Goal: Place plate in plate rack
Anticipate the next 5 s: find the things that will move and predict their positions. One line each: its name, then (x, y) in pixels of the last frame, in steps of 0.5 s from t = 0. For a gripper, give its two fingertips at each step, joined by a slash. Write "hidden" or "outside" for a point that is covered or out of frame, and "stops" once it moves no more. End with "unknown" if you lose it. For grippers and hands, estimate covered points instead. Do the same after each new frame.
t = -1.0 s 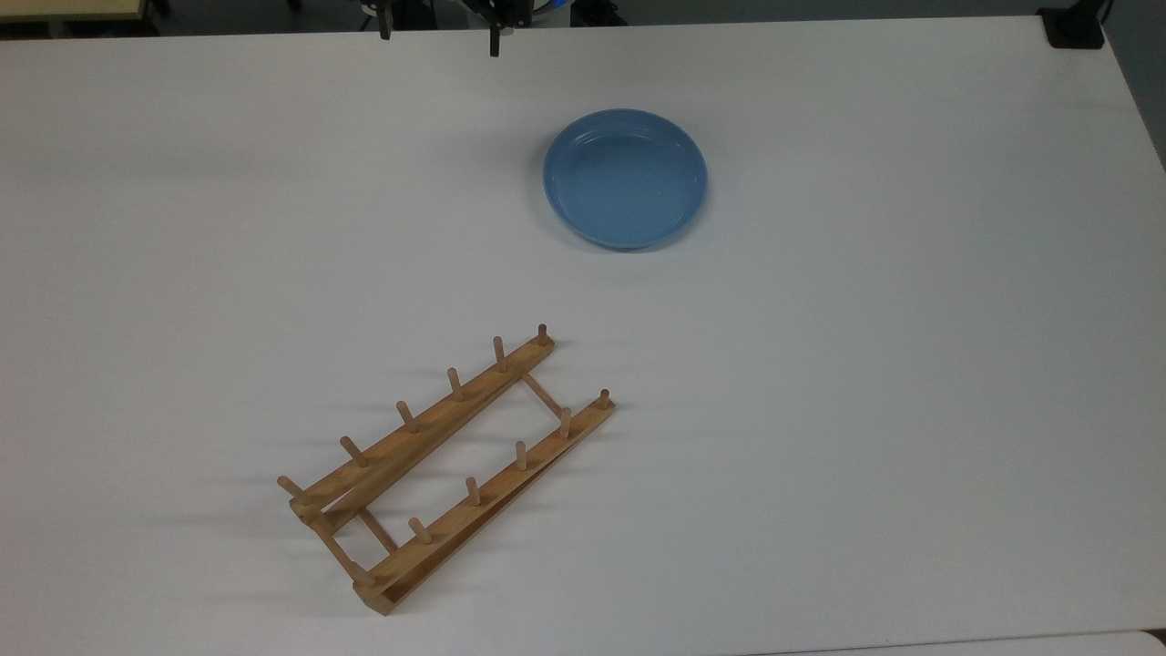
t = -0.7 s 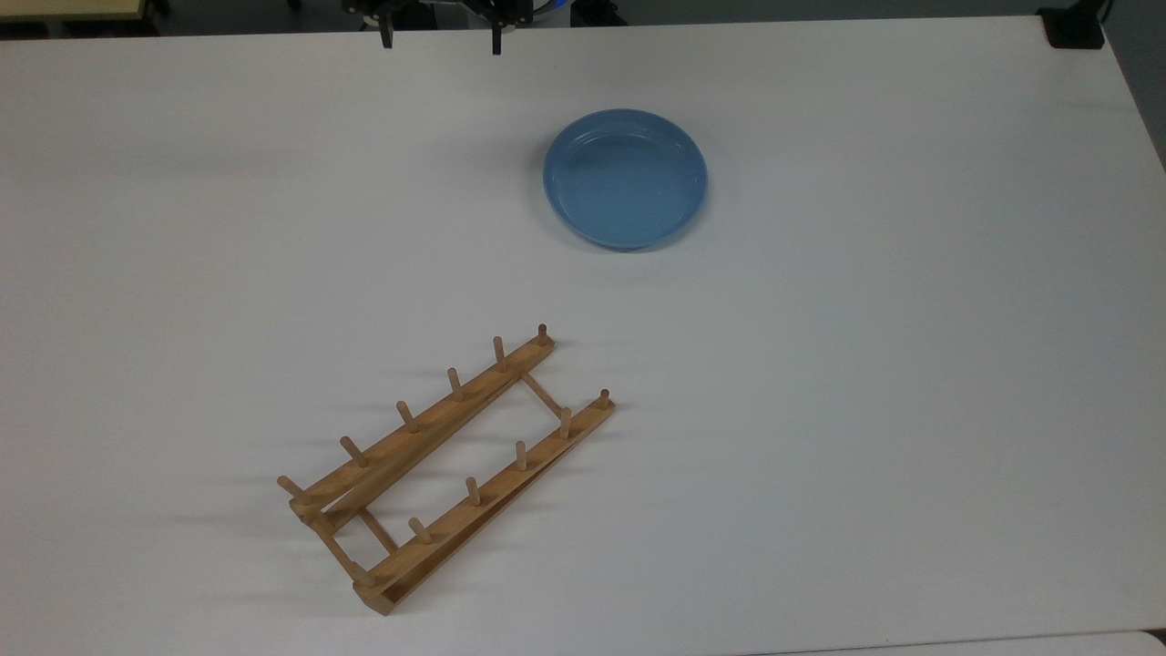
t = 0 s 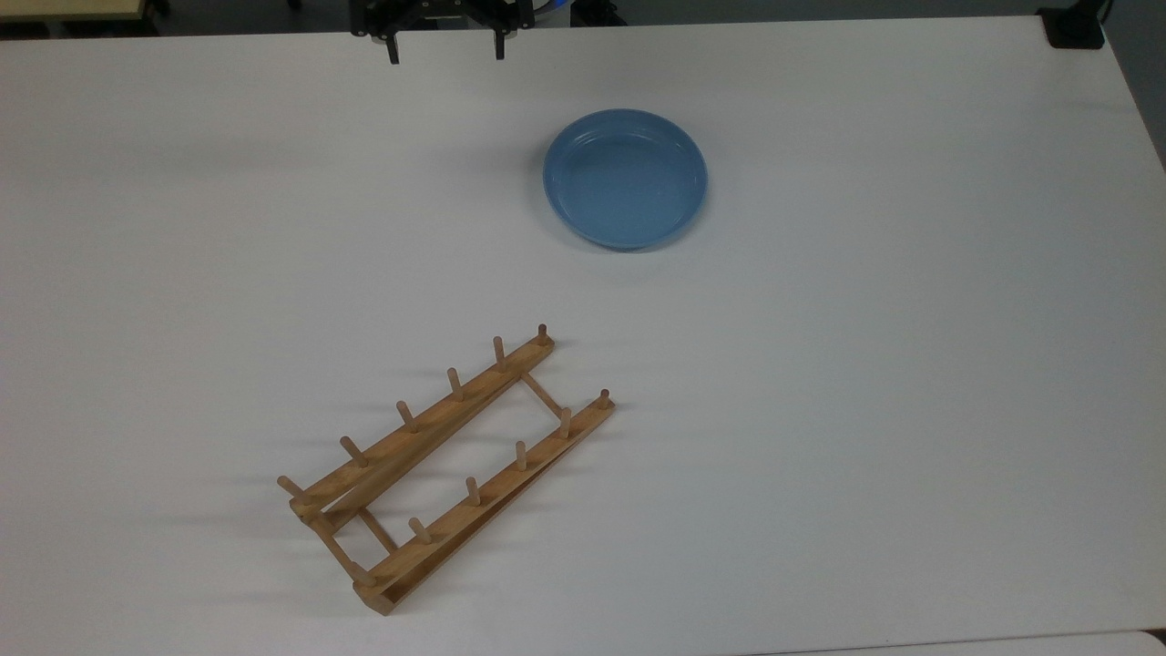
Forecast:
blue plate: (625, 179) (625, 179) (625, 179) (625, 179) (626, 179) (629, 186) (629, 193) (627, 201) (591, 246) (532, 310) (463, 361)
gripper: (400, 58)/(495, 53) (401, 59)/(496, 54) (454, 120)/(537, 102) (520, 174)/(574, 155) (540, 201)/(573, 189) (555, 201)/(559, 200) (552, 211)/(555, 210) (544, 201)/(548, 200) (481, 206)/(485, 206) (419, 242)/(424, 244) (363, 274)/(367, 276)

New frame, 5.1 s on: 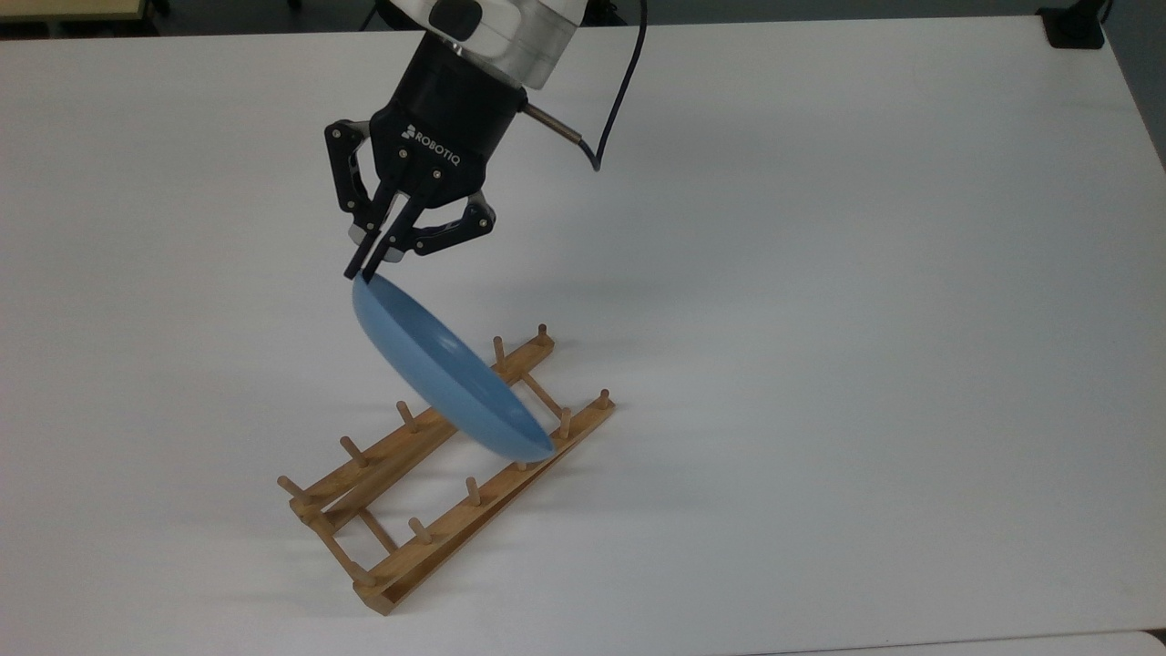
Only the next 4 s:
blue plate: (452, 368) (432, 383) (440, 413) (450, 428) stops
gripper: (355, 277)/(360, 279) (342, 288)/(347, 291) (357, 327)/(361, 329) (375, 344)/(399, 360) (364, 304)/(455, 363) (420, 256)/(505, 312) (469, 111)/(565, 136) (418, 59)/(518, 54) unknown

